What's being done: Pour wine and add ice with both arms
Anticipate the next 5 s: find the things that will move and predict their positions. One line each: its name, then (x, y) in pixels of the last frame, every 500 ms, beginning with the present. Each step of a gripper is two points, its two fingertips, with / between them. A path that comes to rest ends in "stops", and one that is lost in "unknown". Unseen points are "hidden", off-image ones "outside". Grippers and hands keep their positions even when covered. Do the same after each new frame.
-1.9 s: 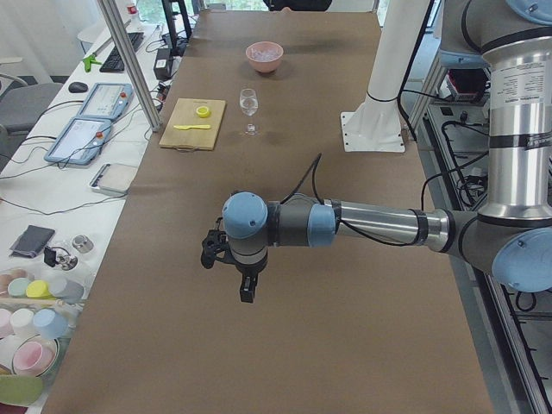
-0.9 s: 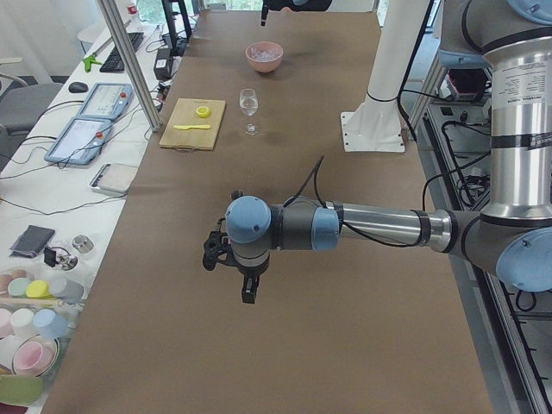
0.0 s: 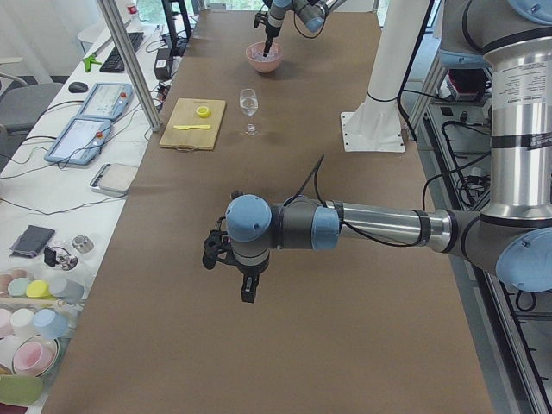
clear ice cube: (265, 55) (262, 53) (259, 51) (256, 49) (254, 59) (251, 69) (250, 76) (250, 82) (250, 88) (250, 90) (250, 94)
robot's right gripper: (265, 57)/(268, 47) (266, 60)/(268, 52) (265, 58)/(266, 56) (257, 51)/(257, 48) (250, 56)/(250, 54) (250, 70)/(251, 69) (250, 82)/(252, 81) (251, 90)/(253, 87) stops

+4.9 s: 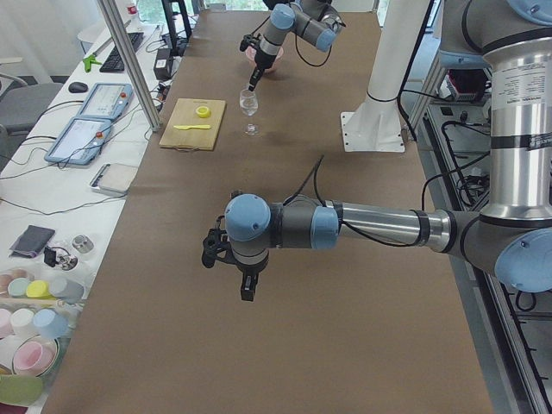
clear ice cube: (250, 90) (249, 106) stops
robot's right gripper: (251, 91)/(253, 89) (249, 93)/(255, 84) (248, 89)/(255, 79) (248, 70)/(252, 61) (250, 42)/(250, 33) (261, 24)/(258, 13) (273, 18)/(270, 7) (279, 9)/(276, 0) stops

